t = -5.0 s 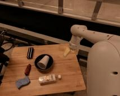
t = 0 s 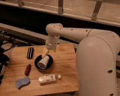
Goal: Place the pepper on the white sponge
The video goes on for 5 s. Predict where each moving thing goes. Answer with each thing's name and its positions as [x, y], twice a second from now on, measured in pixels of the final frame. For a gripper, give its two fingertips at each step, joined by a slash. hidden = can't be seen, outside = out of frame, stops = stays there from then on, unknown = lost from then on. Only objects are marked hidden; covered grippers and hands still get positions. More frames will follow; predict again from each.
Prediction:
robot's right gripper: [43, 58]/[53, 52] [41, 60]/[51, 54] [40, 61]/[50, 55] [38, 60]/[49, 53] [26, 61]/[37, 53] [24, 61]/[35, 52] [23, 62]/[34, 54] [22, 63]/[34, 55] [22, 64]/[34, 56] [22, 64]/[34, 57] [22, 65]/[34, 57]

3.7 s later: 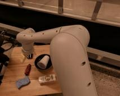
robot's right gripper: [23, 63]/[34, 55] [22, 64]/[34, 56] [23, 64]/[34, 57] [18, 65]/[31, 57] [12, 68]/[26, 59] [13, 70]/[26, 61] [14, 71]/[27, 62] [15, 74]/[28, 66] [17, 76]/[30, 68] [16, 76]/[29, 68] [16, 74]/[29, 66]

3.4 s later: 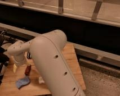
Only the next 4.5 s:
robot's right gripper: [15, 73]/[28, 65] [17, 76]/[30, 68] [16, 76]/[29, 68] [16, 75]/[29, 67] [18, 73]/[30, 65] [20, 74]/[31, 67] [23, 72]/[28, 69] [23, 72]/[27, 70] [22, 73]/[25, 70] [21, 72]/[24, 70]

